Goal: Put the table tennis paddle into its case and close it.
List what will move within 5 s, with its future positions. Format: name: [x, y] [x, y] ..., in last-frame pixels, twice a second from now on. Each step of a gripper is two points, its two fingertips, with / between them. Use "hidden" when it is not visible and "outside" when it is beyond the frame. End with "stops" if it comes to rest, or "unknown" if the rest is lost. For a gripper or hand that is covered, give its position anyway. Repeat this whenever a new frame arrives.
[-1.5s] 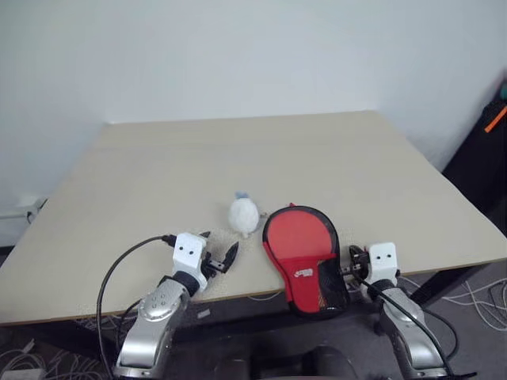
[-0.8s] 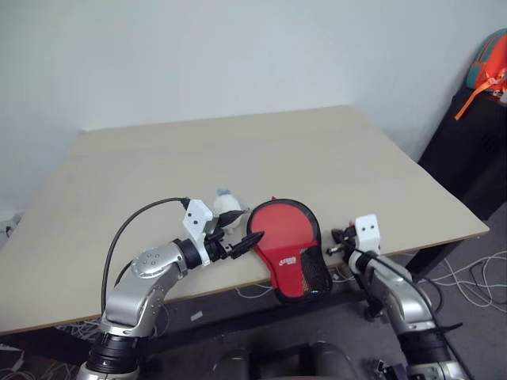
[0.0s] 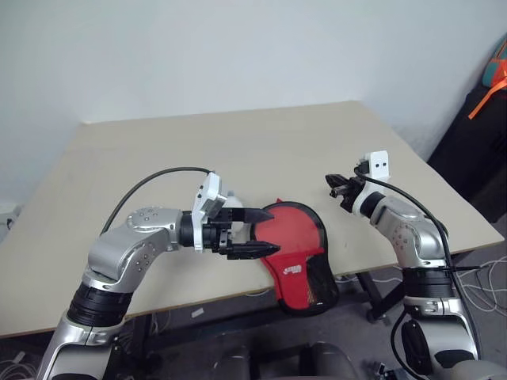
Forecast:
white and blue plush toy: [231, 214] [230, 213] [228, 212] [228, 212] [228, 212] [229, 213] [229, 213] [231, 213] [235, 201] [265, 188] [295, 182]
left gripper: [274, 216]/[280, 248] [279, 218]/[290, 245] [284, 221]/[299, 242] [271, 216]/[287, 237] [254, 210]/[272, 231] [239, 205]/[256, 222] [223, 201]/[241, 212] [231, 206]/[242, 214] [234, 195]/[242, 200] [262, 184]/[270, 189] [292, 180]/[300, 185]
right gripper: [329, 183]/[326, 176] [324, 184]/[322, 178] [320, 186]/[318, 180] [312, 188]/[309, 182] [307, 196]/[303, 191] [290, 213]/[294, 206] [273, 230]/[285, 221] [274, 230]/[286, 222] [273, 234]/[284, 225] stops

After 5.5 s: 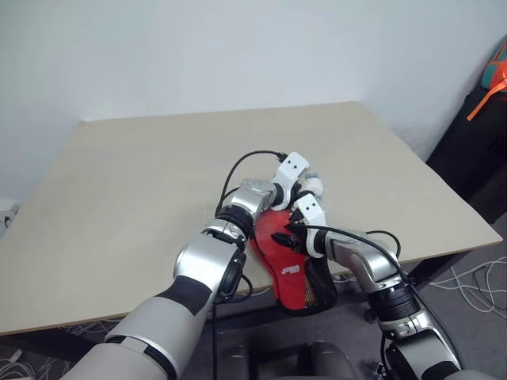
white and blue plush toy: [311, 188] [305, 192] [306, 191] [306, 190] [311, 191] [316, 192] [321, 194] [328, 199] [347, 215] [373, 248] [378, 286]
left gripper: [307, 186]/[314, 193] [288, 184]/[299, 199] [289, 204]/[298, 222] [289, 224]/[298, 244] [289, 231]/[298, 250] [288, 230]/[298, 249] [288, 229]/[299, 247] [290, 228]/[302, 246] [294, 226]/[306, 244] [299, 226]/[310, 243] [303, 226]/[314, 243]
right gripper: [271, 235]/[284, 226] [271, 237]/[284, 227] [278, 218]/[294, 208] [285, 198]/[305, 190] [292, 188]/[315, 180] [301, 190]/[318, 181] [307, 192]/[322, 183] [319, 198]/[330, 190] [341, 215]/[351, 207] [367, 250]/[379, 239] [375, 291]/[386, 277]

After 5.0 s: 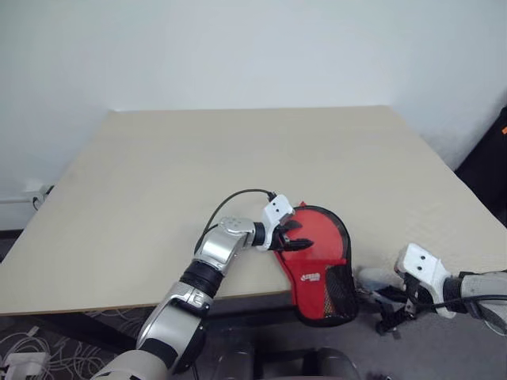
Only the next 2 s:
white and blue plush toy: [378, 286] [391, 306] [391, 315] [354, 328] [328, 346]
left gripper: [303, 226]/[314, 243] [302, 225]/[313, 242] [296, 223]/[307, 241] [273, 220]/[280, 239] [240, 230]/[245, 253]
right gripper: [375, 291]/[386, 277] [382, 316]/[393, 293] [379, 315]/[393, 286] [351, 269]/[367, 245] [325, 234]/[341, 213]

